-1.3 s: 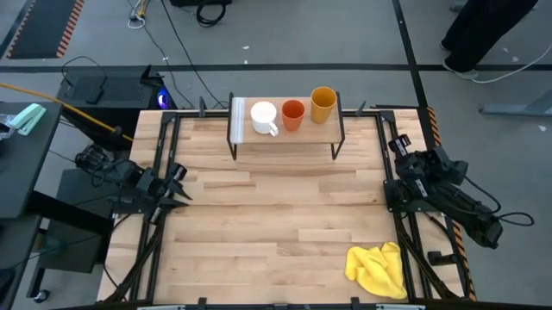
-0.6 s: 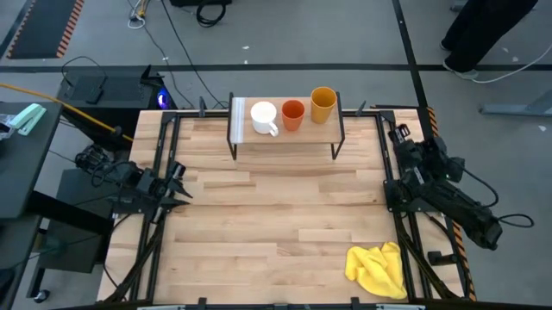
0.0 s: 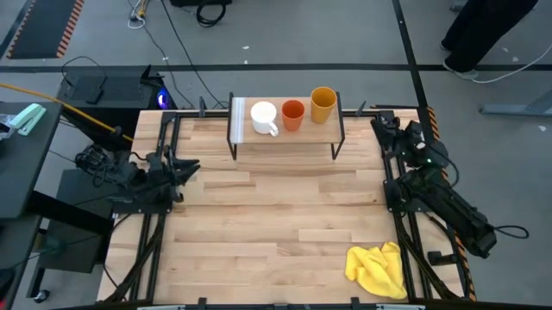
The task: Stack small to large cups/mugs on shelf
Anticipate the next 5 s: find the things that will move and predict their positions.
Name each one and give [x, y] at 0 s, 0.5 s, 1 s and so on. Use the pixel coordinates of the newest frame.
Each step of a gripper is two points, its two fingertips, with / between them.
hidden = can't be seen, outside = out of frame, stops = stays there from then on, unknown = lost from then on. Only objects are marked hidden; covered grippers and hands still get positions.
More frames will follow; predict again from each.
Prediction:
robot's left gripper: [199, 161]/[200, 165] [198, 157]/[200, 161] [199, 157]/[200, 161] [201, 161]/[202, 164] [206, 177]/[206, 182] [208, 183]/[208, 187] [210, 194]/[209, 198] [209, 205]/[207, 209] stops
robot's right gripper: [372, 121]/[372, 121] [363, 122]/[363, 122] [349, 143]/[349, 143] [343, 162]/[343, 161] [342, 176]/[342, 175] [342, 176]/[342, 175] [342, 176]/[342, 175] [343, 188]/[343, 187] stops

